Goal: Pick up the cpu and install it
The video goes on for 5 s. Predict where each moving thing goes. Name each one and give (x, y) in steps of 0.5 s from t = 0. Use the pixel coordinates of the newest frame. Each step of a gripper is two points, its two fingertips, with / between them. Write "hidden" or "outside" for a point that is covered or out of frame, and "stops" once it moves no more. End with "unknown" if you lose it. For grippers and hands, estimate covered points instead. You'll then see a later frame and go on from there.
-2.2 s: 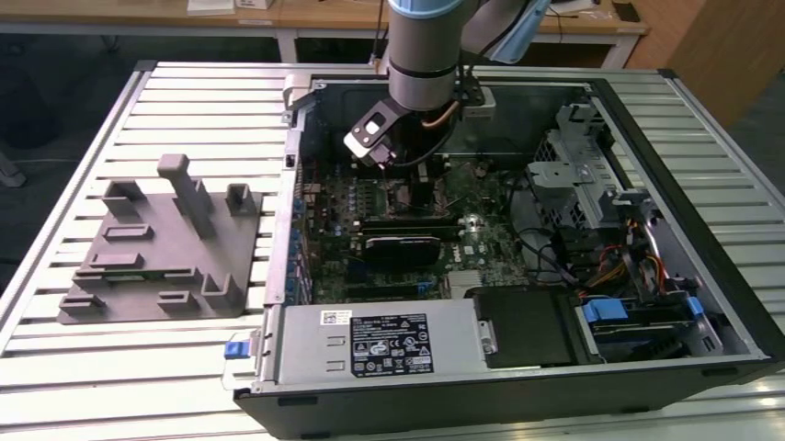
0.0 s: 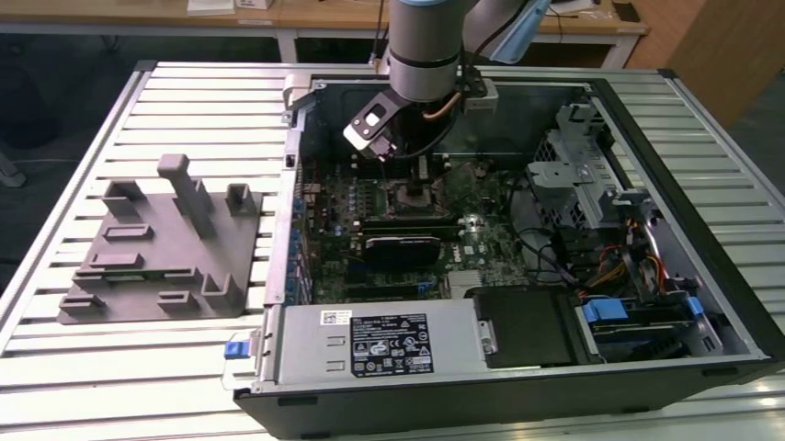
gripper: (416, 203)/(415, 196) (415, 200)/(415, 199) (416, 199)/(416, 199) (416, 195)/(416, 195) (417, 189)/(417, 189) (418, 182)/(418, 182) (419, 176)/(419, 175) stops

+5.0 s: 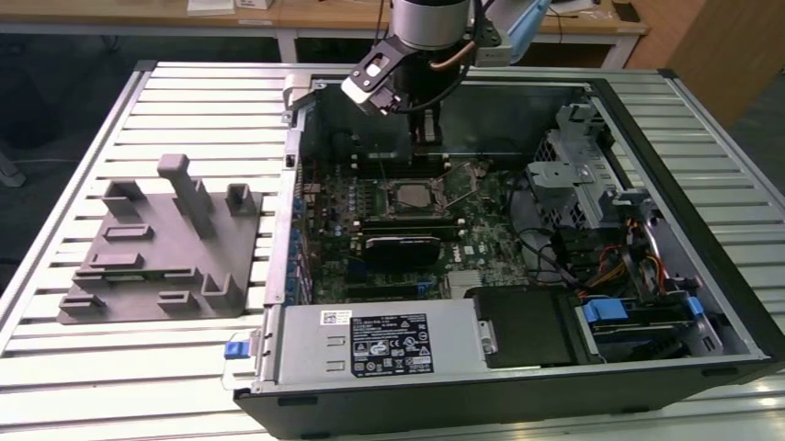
gripper: (420, 172)/(420, 171) (421, 172)/(421, 171) (425, 171)/(425, 171) (430, 171)/(430, 171) (435, 171)/(435, 171) (440, 171)/(439, 171) (444, 171)/(444, 171) (449, 171)/(449, 170) (454, 171)/(454, 170) (459, 170)/(459, 170) (465, 170)/(464, 170)

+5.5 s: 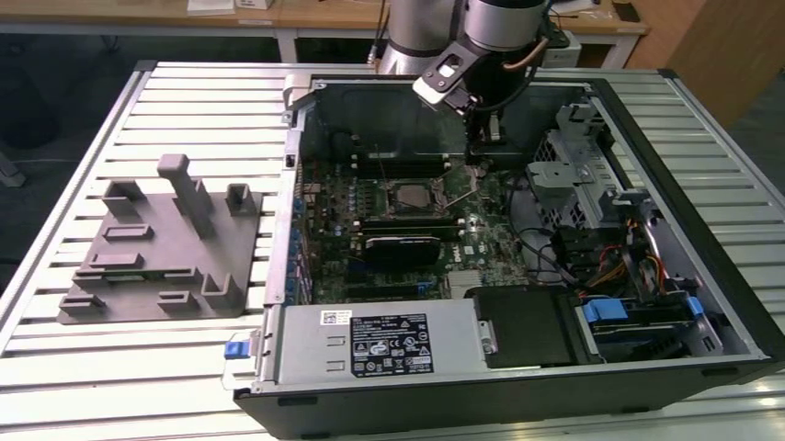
gripper: (470, 170)/(470, 170) (475, 170)/(475, 170) (481, 170)/(481, 169) (486, 170)/(485, 169) (488, 171)/(488, 171) (488, 175)/(488, 175) (487, 179)/(487, 179) stops

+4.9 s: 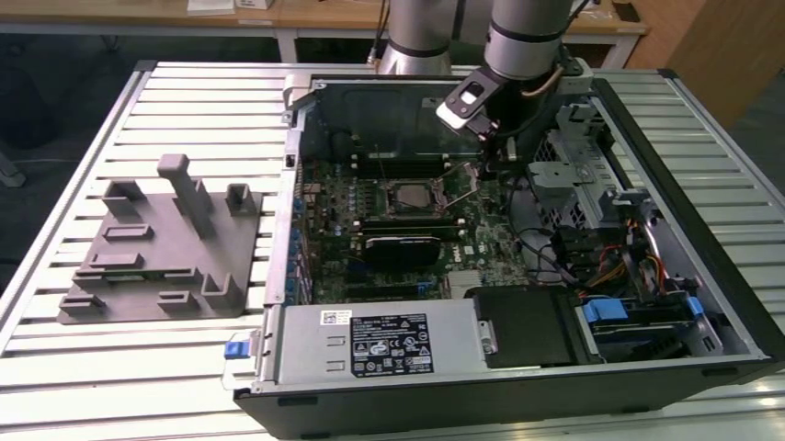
metal CPU socket retention frame: (456, 185) (456, 185) (455, 184) (453, 183) (447, 181) (442, 180) (436, 181) (431, 181) (425, 183) (416, 193) (415, 195)
gripper: (486, 185)/(486, 184) (484, 185)/(484, 184) (480, 185)/(480, 185) (475, 185)/(475, 185) (469, 185)/(469, 185) (462, 185)/(462, 185) (456, 186)/(456, 185) (451, 186)/(451, 185) (447, 186)/(447, 186) stops

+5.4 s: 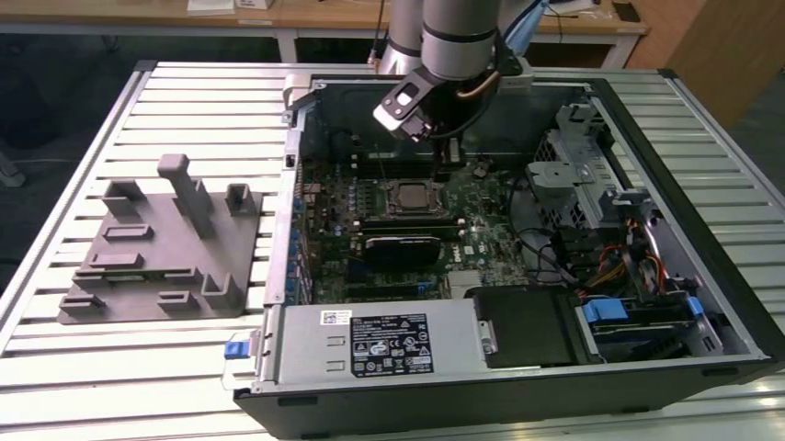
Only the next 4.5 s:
gripper: (441, 187)/(441, 186) (439, 187)/(439, 187) (435, 188)/(435, 187) (432, 189)/(432, 189) (429, 191)/(428, 191) stops

